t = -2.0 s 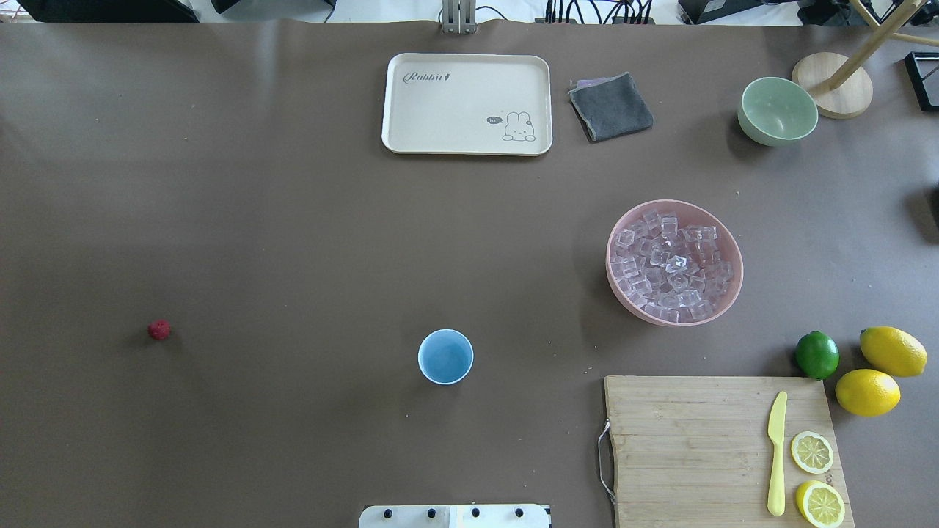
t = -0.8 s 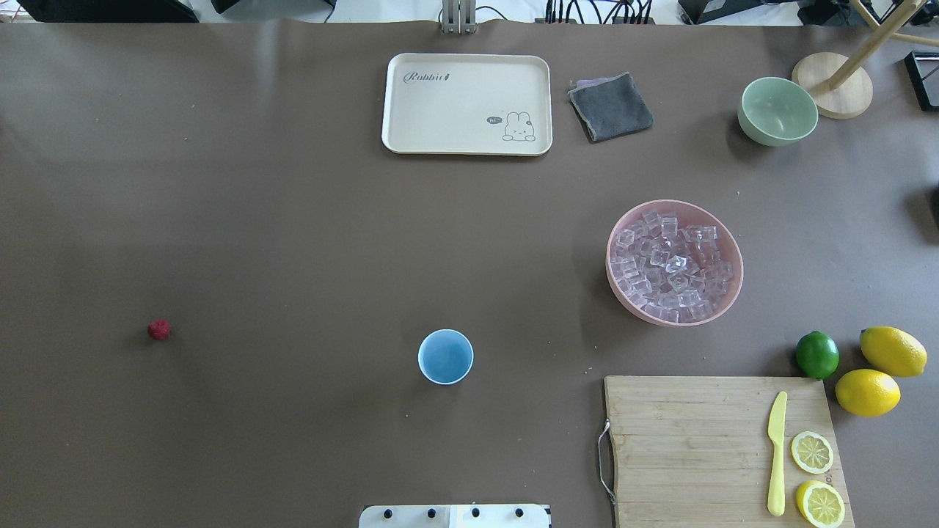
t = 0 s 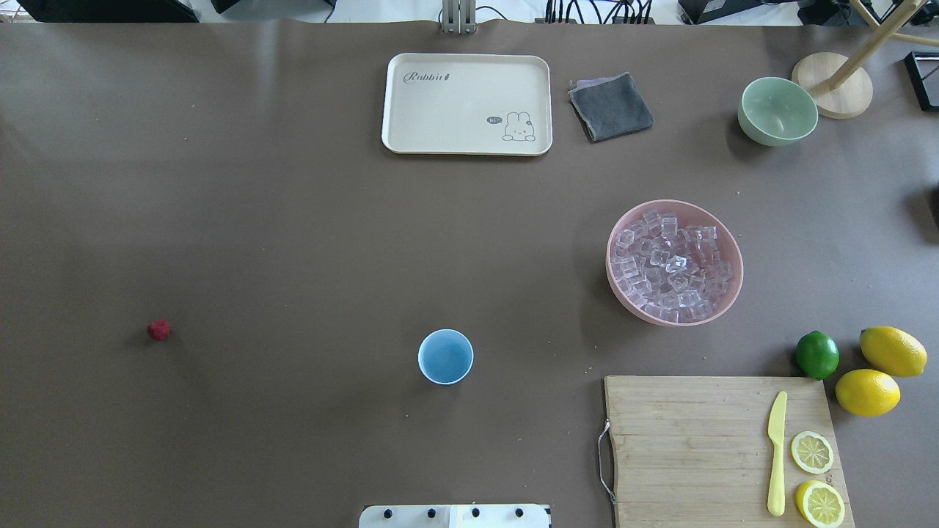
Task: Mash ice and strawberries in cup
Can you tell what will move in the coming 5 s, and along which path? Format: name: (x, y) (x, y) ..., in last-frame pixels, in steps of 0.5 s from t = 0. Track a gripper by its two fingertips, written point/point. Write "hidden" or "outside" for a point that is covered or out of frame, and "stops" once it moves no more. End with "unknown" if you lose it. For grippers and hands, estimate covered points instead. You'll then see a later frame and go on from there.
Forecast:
robot's right gripper: outside outside outside outside (888, 96)/outside (812, 124)/(874, 123) (745, 173)/(806, 162) (694, 212)/(753, 200) (654, 241)/(711, 228) (649, 251)/(703, 241) (649, 258)/(701, 248)

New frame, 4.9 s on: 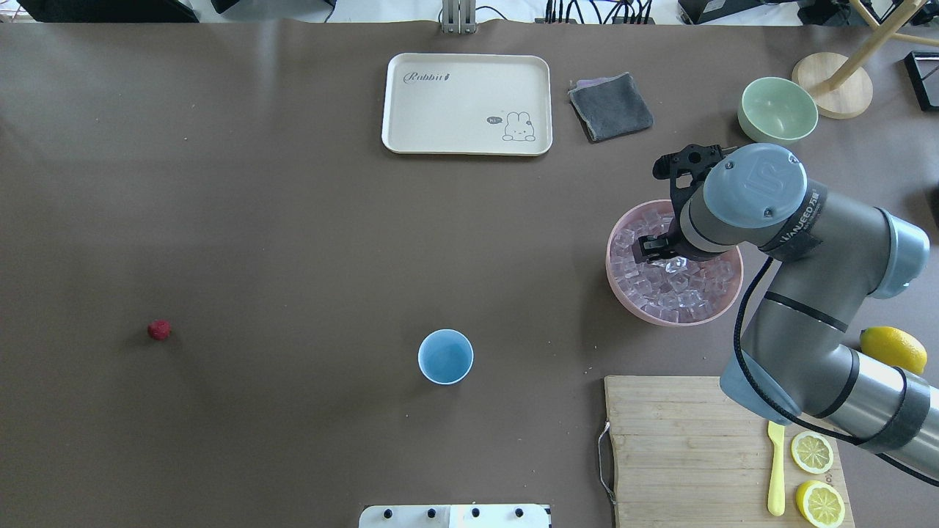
robot's right gripper: (649, 257)/(701, 248) (646, 262)/(700, 253) (644, 266)/(696, 260) (656, 267)/(676, 265) (661, 255)/(681, 253) (661, 231)/(682, 229) (604, 207)/(625, 205) (535, 233)/(556, 229) (478, 292)/(498, 285) (451, 319)/(471, 311) (422, 330)/(442, 322)

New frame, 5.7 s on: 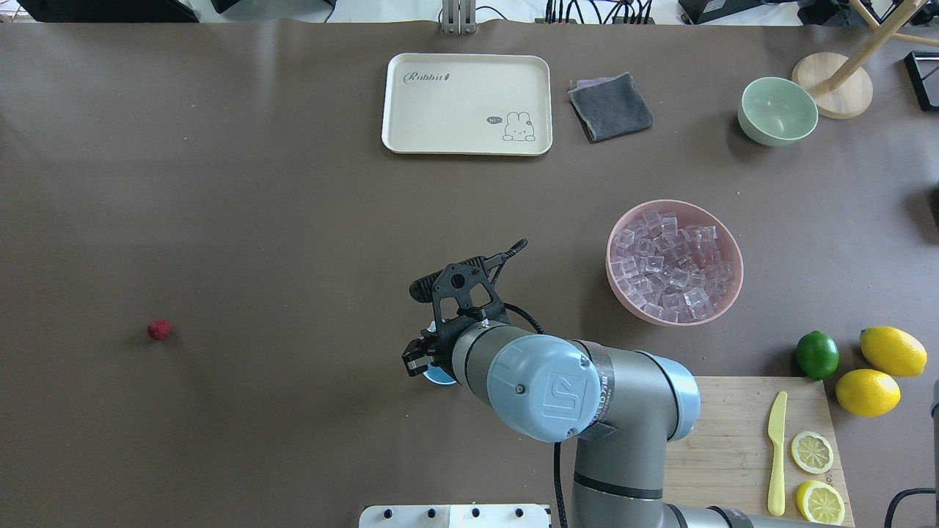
robot's right gripper: (425, 335)/(445, 326) (426, 337)/(448, 327) (413, 337)/(469, 312) (444, 275)/(503, 255) (492, 210)/(551, 197) (534, 170)/(591, 163) (591, 153)/(648, 146) (651, 176)/(706, 164) (661, 230)/(716, 221) (644, 255)/(700, 250) (645, 262)/(702, 258)

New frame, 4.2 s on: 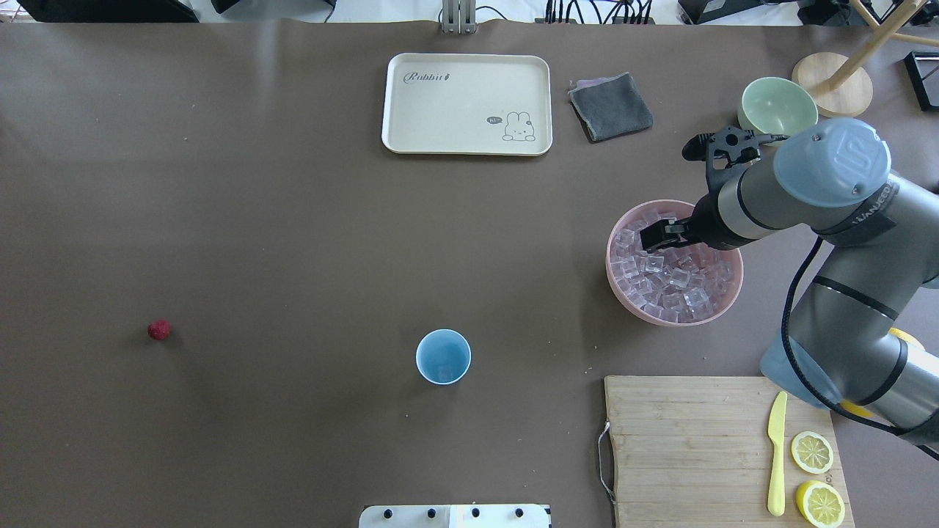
clear ice cube: (678, 277) (678, 277) (678, 277) (674, 280) (674, 281) (675, 279) (678, 269) (655, 251) (572, 236) (512, 268) (465, 307)
robot's right gripper: (649, 247)/(704, 241) (645, 259)/(702, 254) (646, 264)/(704, 259) (645, 271)/(702, 265) (653, 273)/(688, 269) (663, 268)/(678, 267) (668, 256)/(684, 255) (641, 236)/(659, 234) (559, 216)/(576, 214) (495, 250)/(512, 247) (453, 289)/(470, 285)

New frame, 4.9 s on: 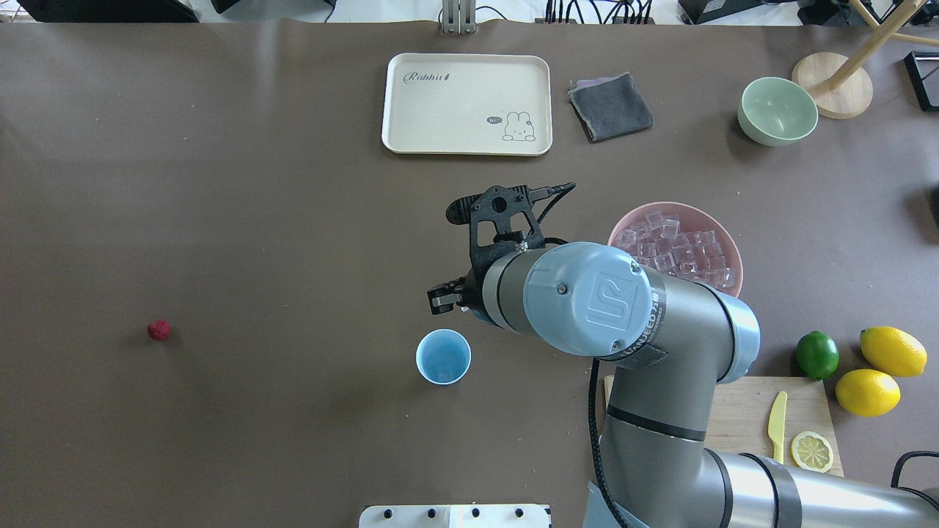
clear ice cube: (465, 307) hidden hidden hidden hidden (445, 355) stops
robot's right gripper: (455, 287)/(472, 282) (445, 307)/(461, 302) (439, 323)/(455, 318) (434, 339)/(450, 333) (418, 346)/(462, 330) (434, 303)/(493, 285) (503, 235)/(561, 219) (586, 204)/(644, 193) (645, 205)/(704, 199) (666, 215)/(726, 217) (655, 230)/(714, 237)

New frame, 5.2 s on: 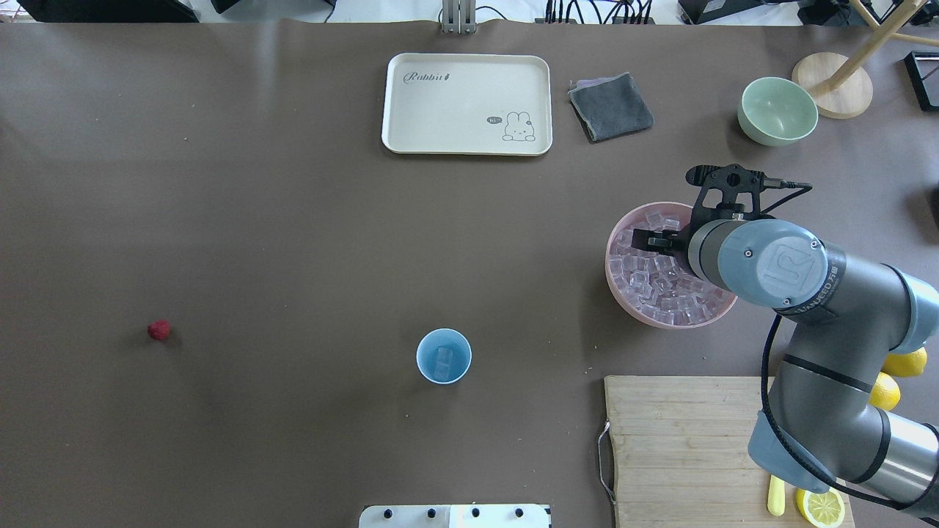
robot's right gripper: (648, 238)/(706, 246) (645, 242)/(702, 251) (648, 242)/(704, 249) (647, 242)/(693, 247) (665, 243)/(669, 244) (666, 241)/(667, 241) (647, 238)/(679, 242) (639, 233)/(690, 238) (645, 234)/(684, 237) (647, 233)/(686, 234) (659, 233)/(671, 234)

